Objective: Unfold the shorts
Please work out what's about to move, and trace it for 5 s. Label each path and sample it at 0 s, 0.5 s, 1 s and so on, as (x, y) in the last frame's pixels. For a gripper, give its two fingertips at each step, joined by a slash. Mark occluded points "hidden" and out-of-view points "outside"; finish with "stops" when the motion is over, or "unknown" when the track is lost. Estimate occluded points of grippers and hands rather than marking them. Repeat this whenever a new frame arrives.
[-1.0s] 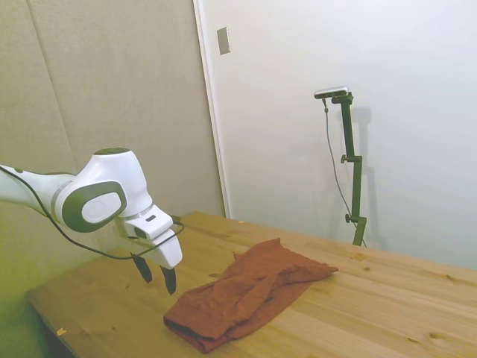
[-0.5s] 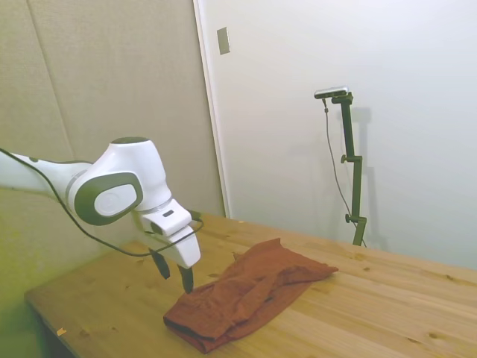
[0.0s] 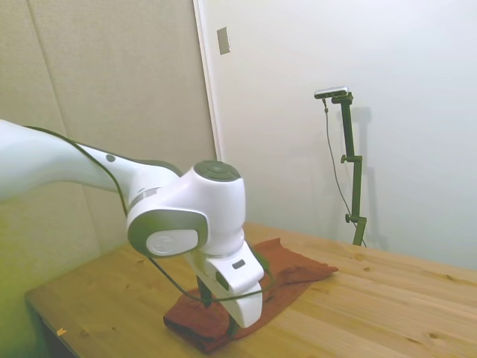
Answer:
rust-orange shorts: (245, 292) (245, 292) (245, 292) (244, 292) (244, 292) (235, 290) (229, 292) stops
gripper: (231, 333)/(210, 305) (231, 340)/(210, 310) (223, 335)/(205, 310) (219, 325)/(211, 314) (210, 302)/(209, 301) (181, 272)/(181, 272) (162, 266)/(162, 266) (164, 268)/(158, 263) (229, 264)/(217, 253) (283, 291)/(272, 272) (297, 297)/(291, 278)

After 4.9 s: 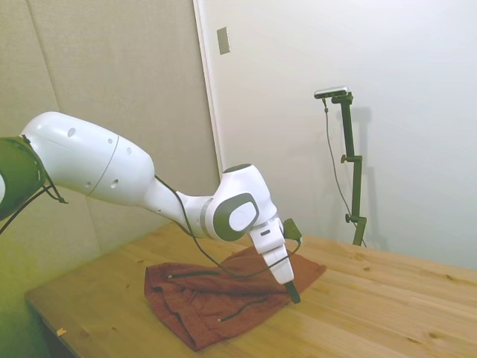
rust-orange shorts: (227, 292) (227, 292) (227, 292) (228, 292) (228, 292) (229, 292) (230, 288) (230, 283) stops
gripper: (297, 299)/(290, 280) (289, 294)/(282, 274) (288, 298)/(281, 278) (288, 295)/(284, 283) (285, 291)/(284, 288) (282, 274)/(282, 274) (249, 226)/(249, 226) (230, 212)/(230, 212) (221, 212)/(221, 212) (216, 211)/(214, 210) (215, 230)/(209, 226)

